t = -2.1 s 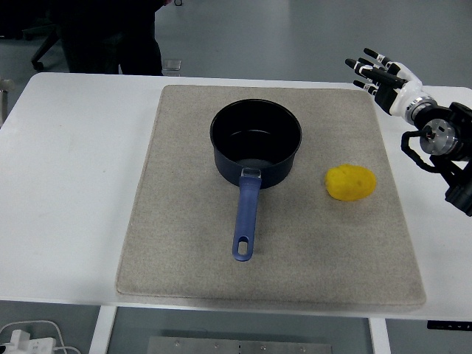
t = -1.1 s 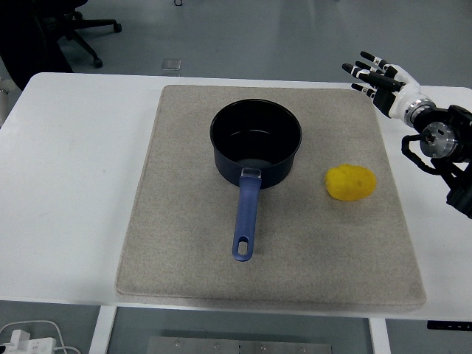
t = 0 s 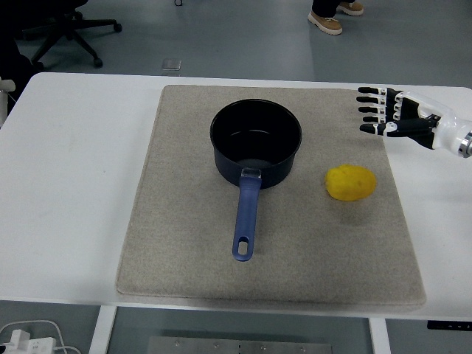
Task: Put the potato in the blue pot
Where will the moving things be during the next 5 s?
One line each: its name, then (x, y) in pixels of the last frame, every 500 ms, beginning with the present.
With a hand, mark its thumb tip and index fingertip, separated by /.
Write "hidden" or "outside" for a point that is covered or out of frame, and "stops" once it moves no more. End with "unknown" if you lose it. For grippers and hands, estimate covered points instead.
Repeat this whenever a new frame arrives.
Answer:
yellow potato: (350, 182) (350, 182) (350, 182) (350, 182) (350, 182) (350, 182) (350, 182) (350, 178) (345, 156) (331, 110) (274, 105)
black and white robot hand: (361, 128)/(359, 89) (352, 169)/(337, 122) (350, 188)/(327, 138) (347, 201)/(322, 153) (350, 200)/(328, 152) (351, 202)/(330, 153) (351, 201)/(332, 155) (352, 196)/(334, 159) (346, 175)/(330, 137) (332, 130)/(317, 89) (277, 124)/(259, 84)

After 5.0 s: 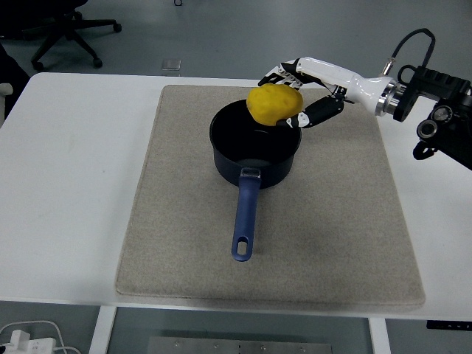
yellow potato: (274, 105) (237, 115) (236, 126) (242, 136) (245, 136) (246, 132) (247, 129) (248, 130) (249, 133) stops
black and white robot hand: (277, 124)/(259, 84) (240, 133)/(221, 96) (238, 142)/(221, 107) (244, 152)/(227, 118) (248, 152)/(230, 119) (249, 148)/(232, 114) (249, 146)/(232, 110) (250, 141)/(231, 101) (254, 131)/(235, 89) (272, 97)/(264, 56) (307, 65)/(312, 33)

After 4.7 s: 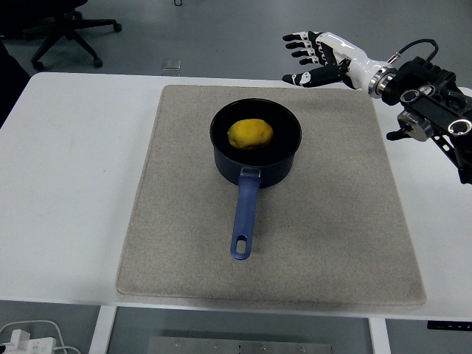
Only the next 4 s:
black and white robot hand: (283, 78)/(283, 38) (323, 57)/(331, 31) (358, 44)/(373, 31) (375, 61)/(391, 52) (379, 53)/(395, 49) (374, 50)/(390, 46) stops

